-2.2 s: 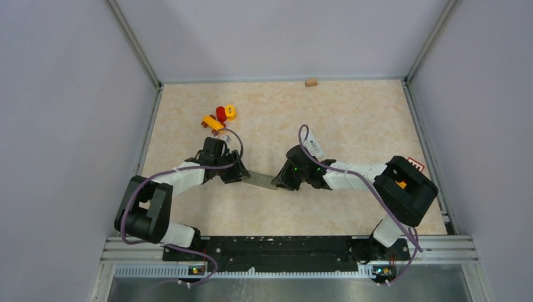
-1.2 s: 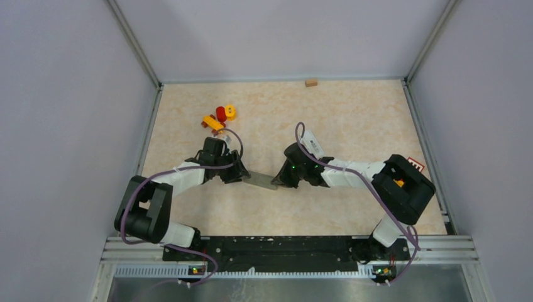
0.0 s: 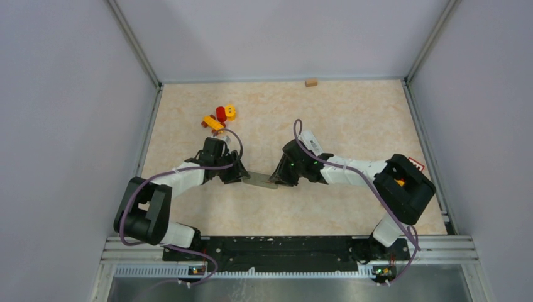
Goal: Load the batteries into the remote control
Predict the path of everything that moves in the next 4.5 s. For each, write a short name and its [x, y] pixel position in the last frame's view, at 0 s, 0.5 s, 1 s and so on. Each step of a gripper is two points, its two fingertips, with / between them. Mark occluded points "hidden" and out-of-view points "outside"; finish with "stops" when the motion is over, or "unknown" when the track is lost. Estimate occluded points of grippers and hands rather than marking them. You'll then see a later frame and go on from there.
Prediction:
gray remote control: [261, 180] [261, 180] [261, 180] [261, 180] [261, 180] [260, 179] [260, 177] [261, 174] [261, 171] [261, 169]
robot's left gripper: [242, 179]/[249, 176] [241, 179]/[249, 176] [241, 179]/[249, 176] [241, 179]/[249, 176] [230, 168]/[244, 161] [185, 158]/[204, 143] [178, 159]/[196, 143] [180, 159]/[201, 145] [168, 155]/[192, 144] [144, 163]/[171, 152]
robot's right gripper: [270, 180]/[275, 182] [272, 180]/[274, 181] [268, 177]/[269, 177] [269, 180]/[270, 181] [257, 167]/[272, 167] [260, 183]/[272, 167] [264, 181]/[270, 172] [258, 176]/[276, 163] [332, 129]/[363, 129] [412, 141]/[444, 153]

